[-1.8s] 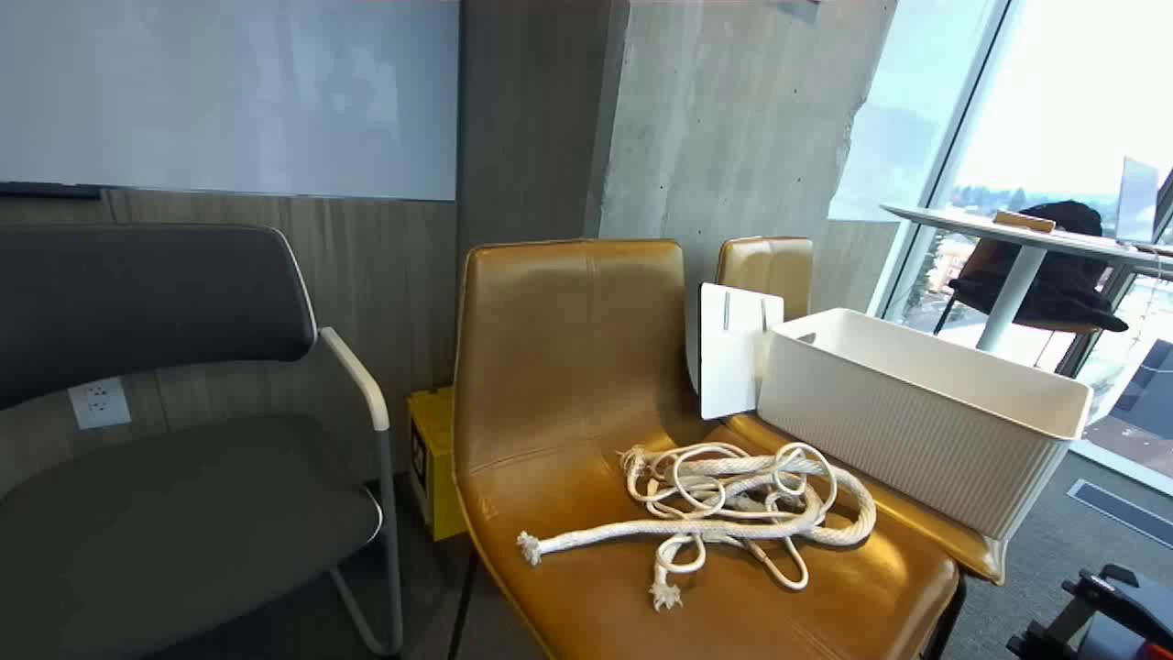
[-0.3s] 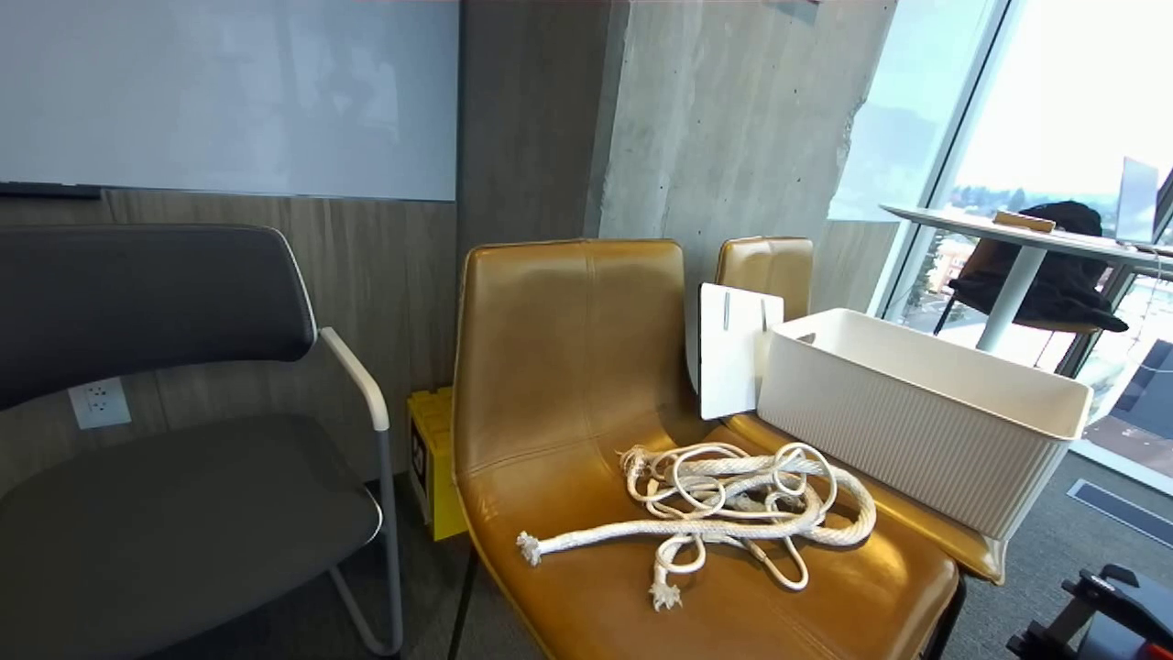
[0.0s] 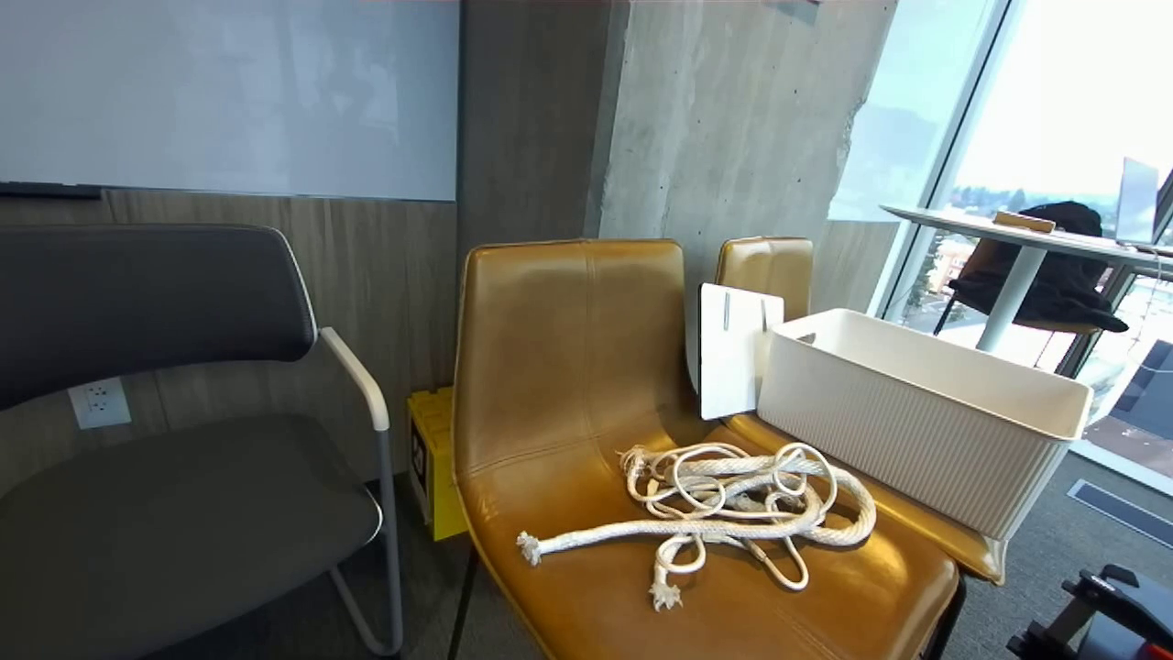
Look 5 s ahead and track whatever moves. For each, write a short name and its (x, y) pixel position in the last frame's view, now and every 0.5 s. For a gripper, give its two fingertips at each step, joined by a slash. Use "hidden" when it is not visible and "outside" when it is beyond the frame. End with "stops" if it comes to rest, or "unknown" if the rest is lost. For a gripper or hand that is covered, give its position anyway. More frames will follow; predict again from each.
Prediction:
bundle of white ropes: (733, 510) (733, 510) (733, 510) (733, 510) (733, 510) (733, 510) (733, 510) (733, 511) (729, 513) (722, 507) (719, 489)
gripper: outside (1064, 249)/(1090, 273) (871, 312)/(888, 360) (784, 350)/(795, 402) (780, 349)/(790, 401) (759, 371)/(767, 425) (750, 415)/(754, 468) (752, 472)/(755, 526) (746, 501)/(746, 552) (733, 523)/(732, 544) (735, 505)/(735, 505)

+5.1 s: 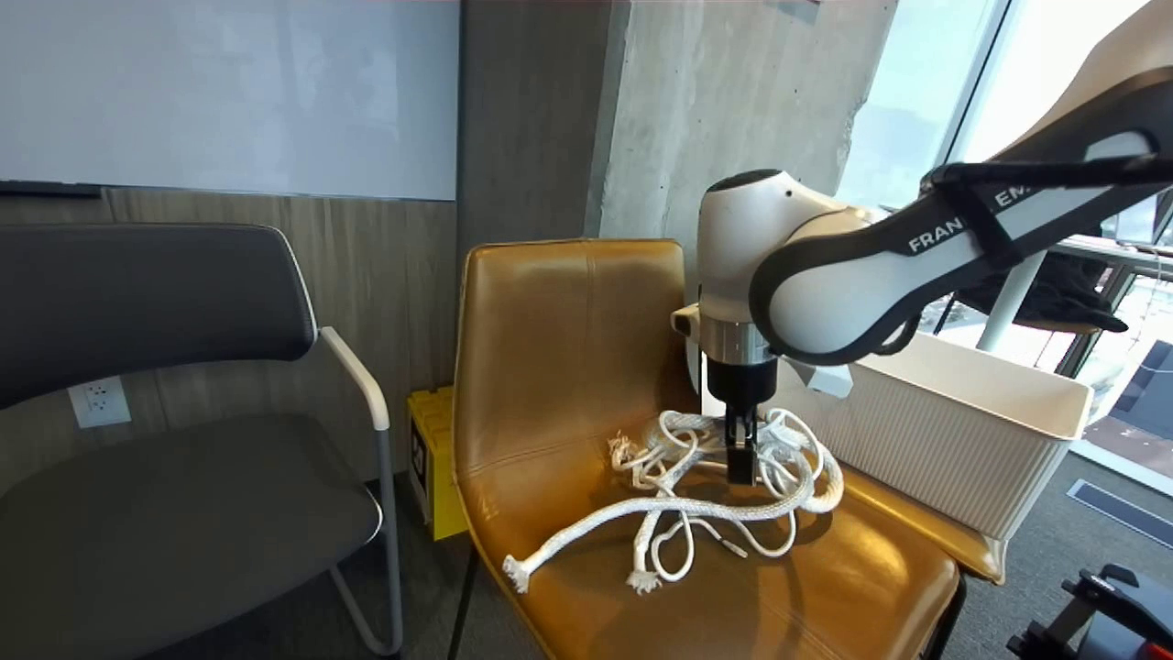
bundle of white ropes: (718, 484) (780, 354) (876, 224) (952, 154) (926, 191) (920, 249) (916, 303) hidden hidden hidden hidden
gripper: (741, 475)/(741, 475) (791, 312)/(791, 312) (890, 173)/(890, 173) (996, 86)/(996, 86) (962, 122)/(962, 122) (921, 232)/(921, 232) (938, 288)/(938, 288) (899, 363)/(899, 363) (895, 384)/(892, 390) (917, 345)/(904, 364) (931, 312)/(918, 336)

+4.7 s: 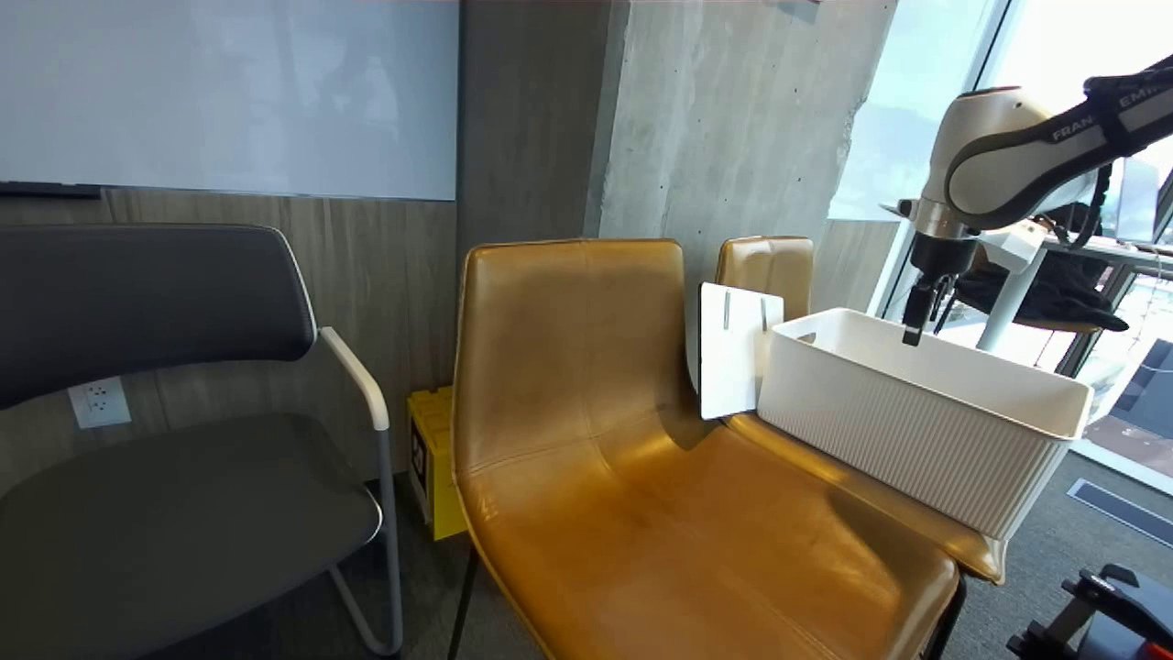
bundle of white ropes: hidden hidden hidden hidden hidden hidden hidden (891, 339) (849, 262) (787, 189) (671, 223)
gripper: (927, 323)/(911, 345) (922, 330)/(910, 353) (890, 377)/(879, 400) (877, 415)/(871, 445) (875, 426)/(872, 450) (880, 438)/(879, 442) (884, 425)/(884, 425) (884, 331)/(884, 331) (849, 204)/(849, 204) (772, 92)/(772, 92) (671, 42)/(671, 42)

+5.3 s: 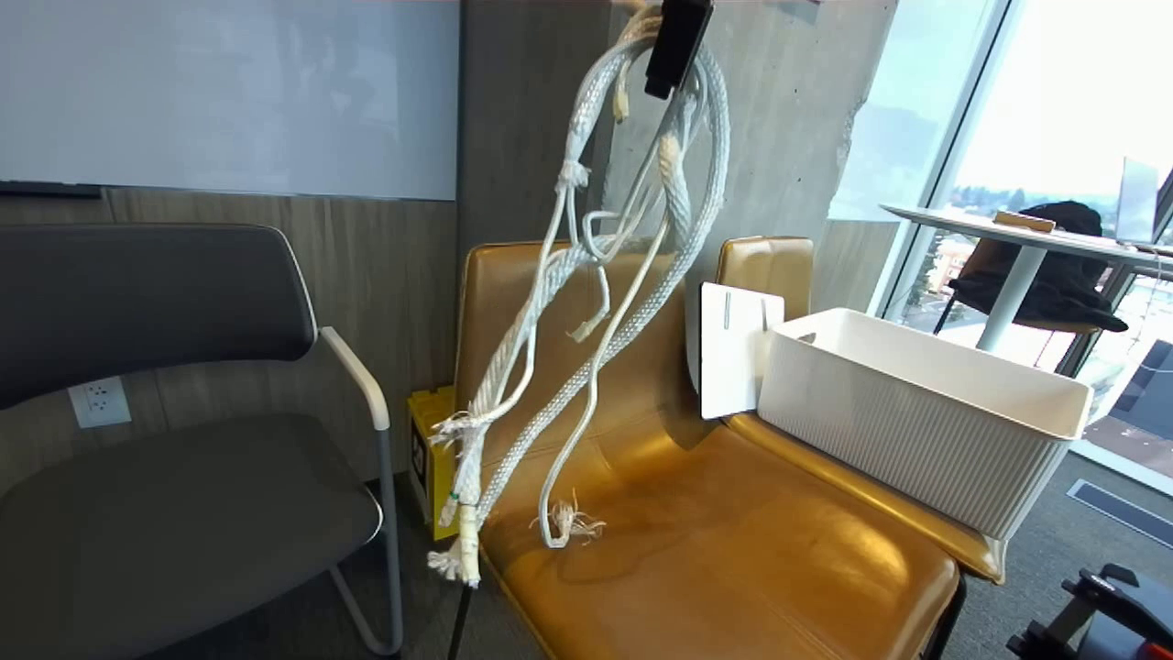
bundle of white ropes: (596, 266) (697, 252) (699, 311) (699, 380) (699, 429) (696, 467) (687, 513) stops
gripper: (656, 100)/(656, 100) (703, 128)/(703, 128) (721, 178)/(721, 178) (703, 298)/(703, 298) (702, 347)/(702, 347) (703, 360)/(700, 375) (729, 296)/(723, 327) (770, 284)/(781, 314) (792, 284)/(811, 313) (792, 284)/(811, 313) (783, 301)/(800, 334)

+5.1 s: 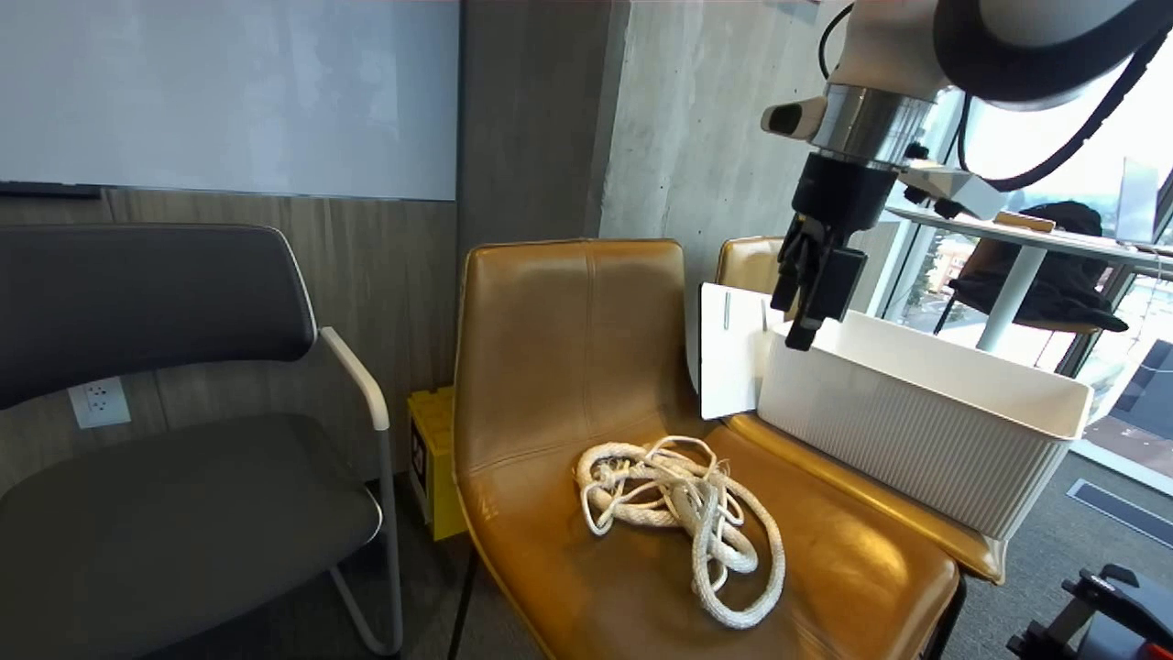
bundle of white ropes: (687, 513) (687, 513) (687, 513) (687, 513) (686, 514) (681, 515) (678, 517) (682, 522) (720, 482) (819, 368) (900, 265)
gripper: (779, 310)/(796, 346) (763, 387)/(772, 454) (743, 427)/(741, 505) (729, 459)/(717, 528) (731, 492)/(715, 556) (722, 507)/(705, 563) (700, 531)/(693, 554) (692, 548)/(689, 559) (777, 456)/(775, 467) (907, 276)/(904, 285) (1012, 124)/(1009, 131)

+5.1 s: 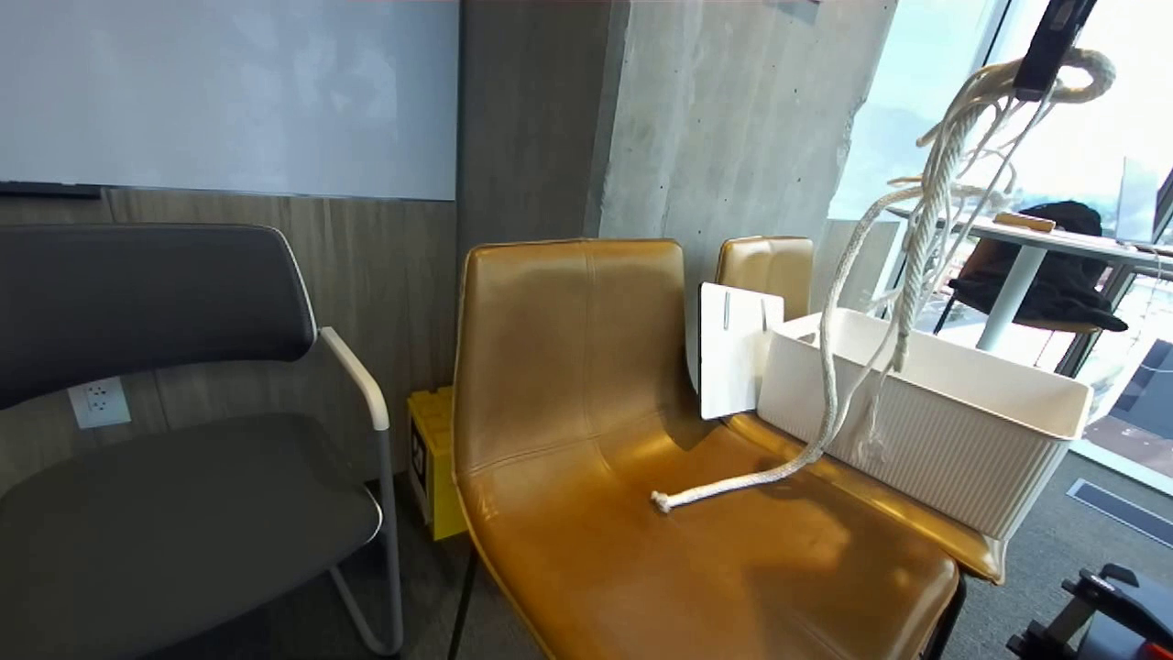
bundle of white ropes: (920, 238) (928, 214) (937, 212) (941, 244) (888, 350) (836, 420) stops
gripper: (1027, 99)/(1023, 105) (1081, 10)/(1075, 16) outside (1052, 90)/(1047, 96) (1043, 176)/(1037, 185) (1037, 187)/(1019, 218) (899, 247)/(899, 300) (784, 332)/(812, 391) (759, 376)/(809, 419) (825, 364)/(898, 382) (846, 391)/(920, 400)

